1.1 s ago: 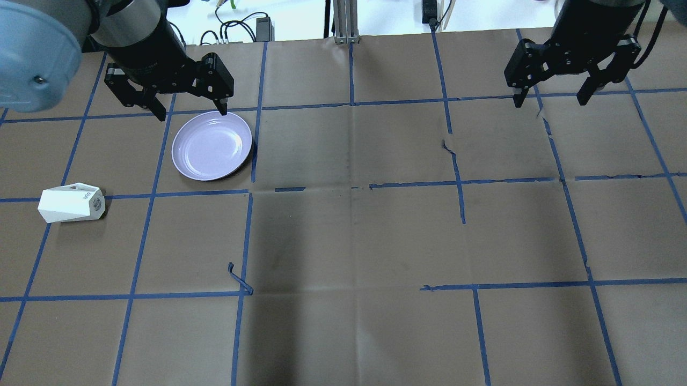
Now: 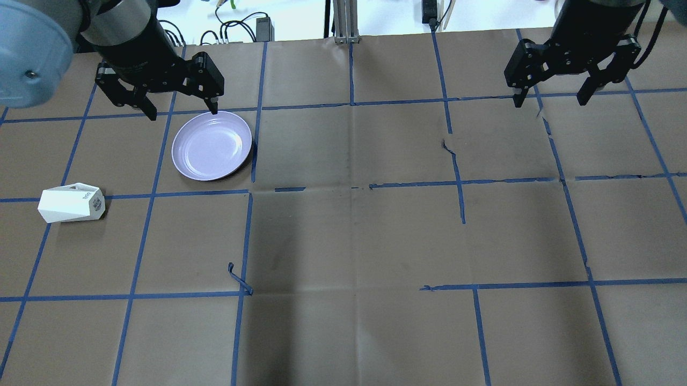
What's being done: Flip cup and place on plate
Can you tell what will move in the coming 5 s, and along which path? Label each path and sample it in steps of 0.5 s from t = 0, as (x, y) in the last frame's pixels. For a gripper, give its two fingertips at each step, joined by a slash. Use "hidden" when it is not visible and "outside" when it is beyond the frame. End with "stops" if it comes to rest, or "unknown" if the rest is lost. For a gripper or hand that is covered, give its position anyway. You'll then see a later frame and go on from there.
white faceted cup: (71, 203) (71, 203) (71, 203) (71, 203) (71, 203) (71, 203) (71, 203) (71, 203) (68, 200) (53, 186) (25, 162)
robot's left gripper: (155, 114)/(211, 108) (60, 91)/(113, 87) outside outside outside (26, 191)/(19, 181) (49, 203)/(34, 193) (55, 205)/(38, 195) (56, 200)/(51, 197) (34, 183)/(34, 182) outside

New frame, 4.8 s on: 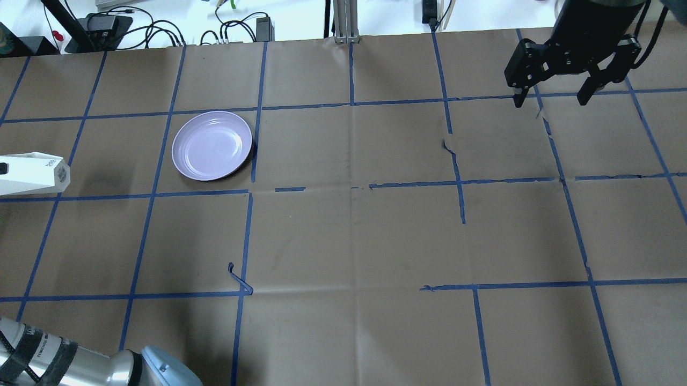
white faceted cup: (31, 174) (16, 145) (40, 113) (93, 88) (155, 80) (176, 103) (186, 126) (195, 143) stops
robot's left gripper: (9, 169)/(8, 168) outside (26, 102)/(26, 101) (100, 73)/(102, 72) (170, 68)/(172, 69) (190, 93)/(192, 94) (196, 124)/(198, 124) (207, 136)/(209, 136) (205, 134)/(214, 134) (184, 117)/(218, 118) (192, 119)/(239, 120)

